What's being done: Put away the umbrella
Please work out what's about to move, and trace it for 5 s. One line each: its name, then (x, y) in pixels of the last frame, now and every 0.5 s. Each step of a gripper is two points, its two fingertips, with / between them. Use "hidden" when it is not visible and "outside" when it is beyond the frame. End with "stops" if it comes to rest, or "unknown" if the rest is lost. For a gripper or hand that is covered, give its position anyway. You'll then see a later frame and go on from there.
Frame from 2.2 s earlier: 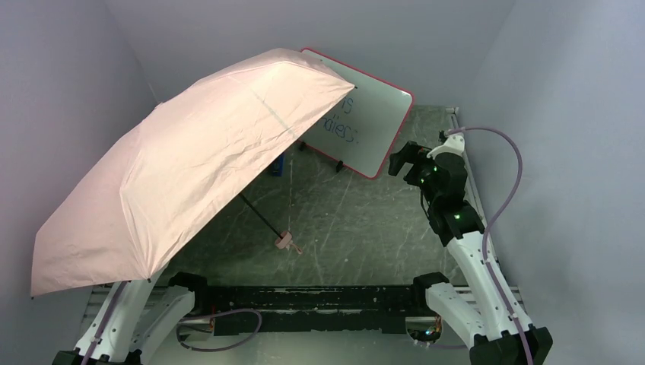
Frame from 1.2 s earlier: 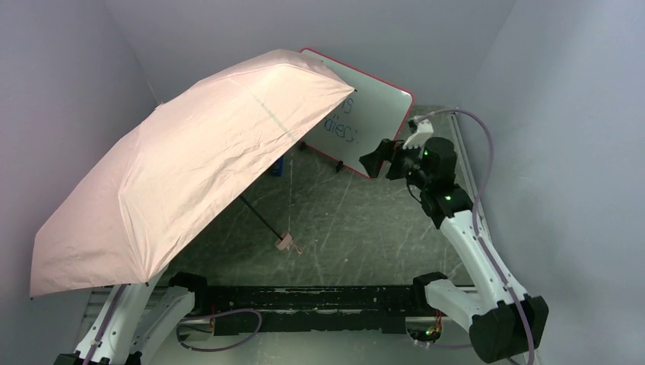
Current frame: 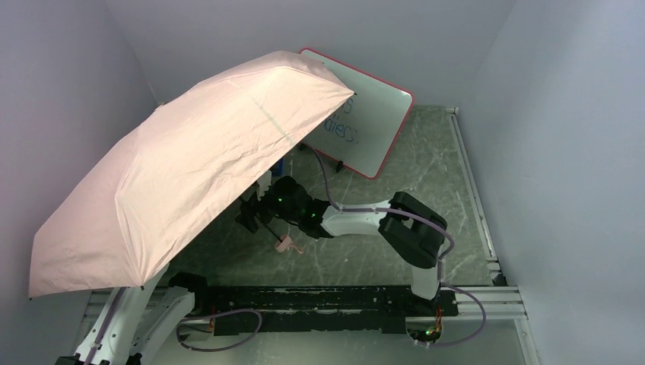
pink umbrella with black lining: (183, 167) (183, 168) (180, 164) (183, 141) (215, 105) (280, 72) (282, 61) (282, 56) stops
robot's left gripper: (194, 175)/(219, 170) (194, 174)/(220, 169) (198, 172)/(226, 167) (201, 155)/(232, 156) (210, 153)/(238, 163) (241, 159)/(256, 175) (255, 162)/(263, 180) (281, 171)/(288, 185) (291, 173)/(295, 181) stops
robot's right gripper: (235, 218)/(250, 199) (229, 209)/(235, 200) (228, 206)/(228, 205) (226, 192)/(227, 191) (229, 159)/(229, 159) (260, 120)/(261, 120) (260, 119)/(261, 119) (256, 121)/(256, 120) (252, 123)/(252, 123) (251, 126)/(251, 125) (248, 129)/(249, 129)

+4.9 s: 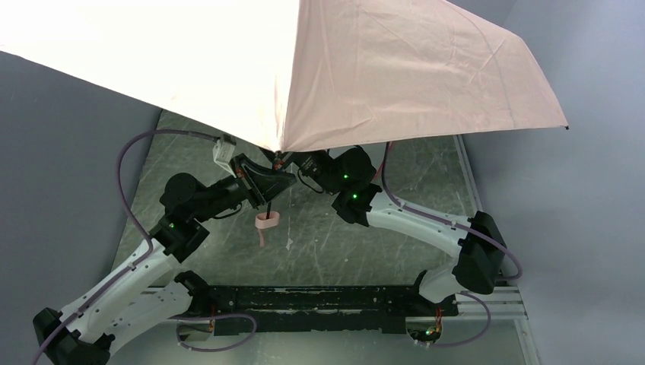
pink umbrella with black lining: (280, 56) (297, 54) (363, 68) (342, 74) (325, 78) (282, 99) (287, 110) (287, 114) (285, 119) (280, 122) (272, 124)
robot's left gripper: (294, 175)/(294, 176) (291, 174)/(292, 175) (285, 174)/(286, 175) (277, 184)/(278, 185) (275, 189)/(276, 190) (274, 179)/(286, 192) (289, 171)/(298, 182) (301, 171)/(303, 174) (303, 170)/(305, 174) (306, 161)/(310, 167) (308, 161)/(309, 162)
robot's right gripper: (249, 129)/(249, 129) (248, 130)/(255, 125) (265, 120)/(279, 115) (296, 89)/(314, 91) (292, 88)/(299, 90) (289, 96)/(290, 96) (287, 104)/(287, 104) (285, 103)/(286, 103) (284, 104)/(285, 104) (280, 111)/(280, 111) (283, 111)/(285, 110)

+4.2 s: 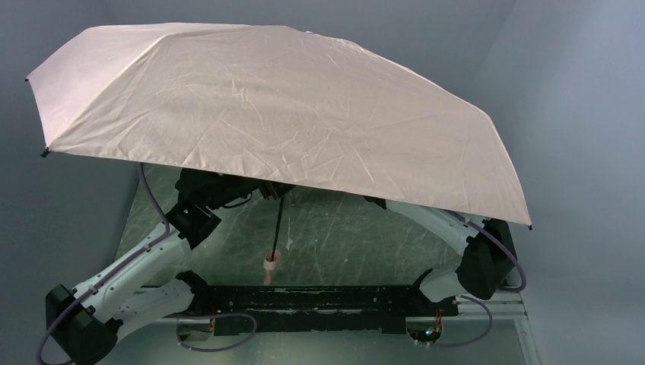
pink umbrella with black lining: (284, 121) (276, 123) (268, 124) (260, 126) (258, 127) (258, 129) (257, 129) (257, 130) (257, 130) (260, 136) (267, 144)
robot's left gripper: (302, 165)/(307, 173) (309, 162)/(310, 163) (305, 159)/(306, 160) (298, 149)/(299, 150) (297, 151)/(298, 152) (297, 154)/(298, 155) (298, 154)/(299, 155) (298, 154)/(299, 155) (298, 156)/(299, 157) (299, 157)/(300, 158) (300, 168)/(301, 169)
robot's right gripper: (281, 109)/(281, 109) (281, 110)/(281, 110) (288, 111)/(293, 108) (302, 115)/(310, 112) (294, 95)/(302, 91) (293, 82)/(301, 78) (292, 67)/(299, 65) (288, 58)/(295, 57) (287, 58)/(293, 56) (291, 63)/(293, 62) (296, 77)/(298, 76)

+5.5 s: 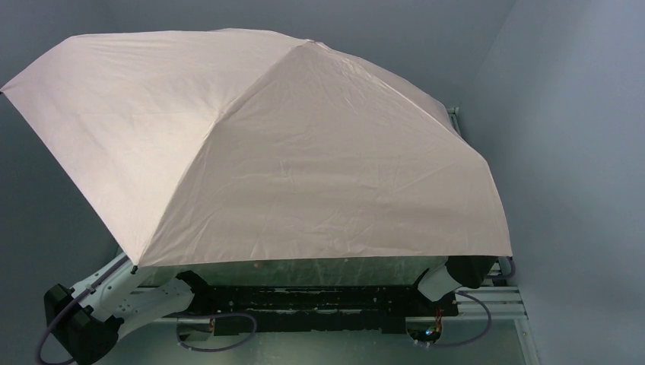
pink umbrella with black lining: (262, 153) (260, 152) (270, 155) (280, 158) (277, 158) (276, 163) (299, 151) (320, 153) (345, 155) (366, 149) (367, 153)
robot's left gripper: (301, 163)/(302, 164) (301, 162)/(302, 163) (300, 165)/(301, 166) (301, 176)/(302, 177) (303, 162)/(308, 170) (305, 162)/(310, 170) (308, 169)/(309, 170) (309, 180)/(310, 181) (307, 168)/(314, 180) (300, 188)/(308, 202) (302, 203)/(302, 204)
robot's right gripper: (292, 70)/(297, 67) (294, 69)/(295, 68) (291, 95)/(293, 94) (295, 112)/(297, 112) (302, 100)/(305, 99) (310, 81)/(314, 80) (317, 77)/(321, 77) (305, 140)/(309, 141) (320, 136)/(323, 138) (336, 129)/(339, 130) (337, 131)/(340, 133)

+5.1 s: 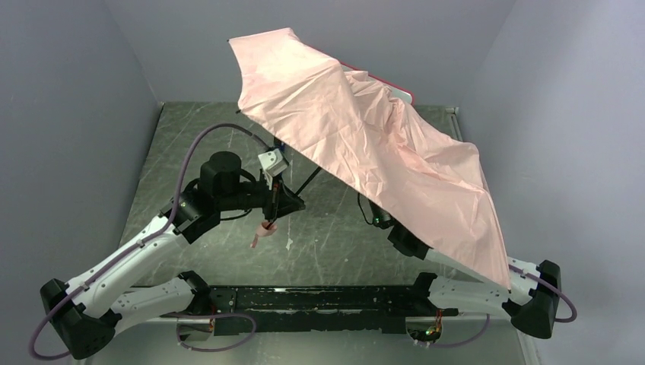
pink umbrella with black lining: (368, 154) (381, 153) (352, 169) (338, 177) (333, 187) (323, 170) (306, 188) (317, 189) (318, 194) (320, 200) (327, 212)
robot's left gripper: (304, 203)/(304, 204) (307, 207)/(308, 208) (306, 198)/(307, 199) (287, 212)/(288, 213) (288, 222)/(289, 223) (274, 194)/(275, 194) (259, 220)/(260, 220) (280, 218)/(281, 219) (281, 221)/(282, 221) (275, 223)/(281, 225) (268, 213)/(281, 217)
robot's right gripper: (339, 132)/(343, 133) (338, 141)/(341, 143) (305, 173)/(307, 174) (290, 188)/(292, 191) (293, 200)/(295, 202) (264, 178)/(267, 179) (252, 204)/(255, 206) (279, 199)/(281, 201) (291, 208)/(296, 213) (310, 219)/(320, 226) (340, 219)/(352, 225)

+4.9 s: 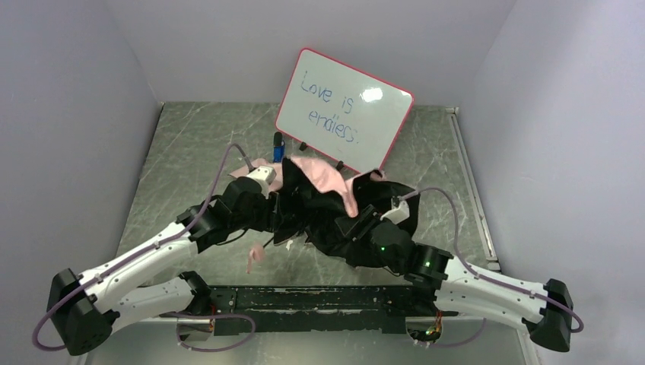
pink umbrella with black lining: (328, 210) (324, 221) (320, 219) (317, 219) (317, 219) (317, 219) (317, 220) (318, 226) (317, 235) (312, 242) (315, 241)
robot's left gripper: (268, 214)/(282, 218) (268, 205)/(283, 211) (268, 160)/(283, 165) (248, 147)/(257, 149) (237, 152)/(242, 153) (244, 162)/(248, 162) (245, 172)/(248, 172) (258, 194)/(261, 195) (280, 211)/(282, 212) (301, 230)/(303, 231) (299, 224)/(302, 226)
robot's right gripper: (338, 218)/(350, 225) (348, 213)/(363, 217) (354, 190)/(372, 191) (378, 180)/(391, 183) (401, 200)/(412, 206) (401, 214)/(406, 217) (399, 226)/(399, 226) (389, 238)/(389, 238) (361, 248)/(361, 248) (331, 236)/(331, 236) (340, 222)/(341, 223)

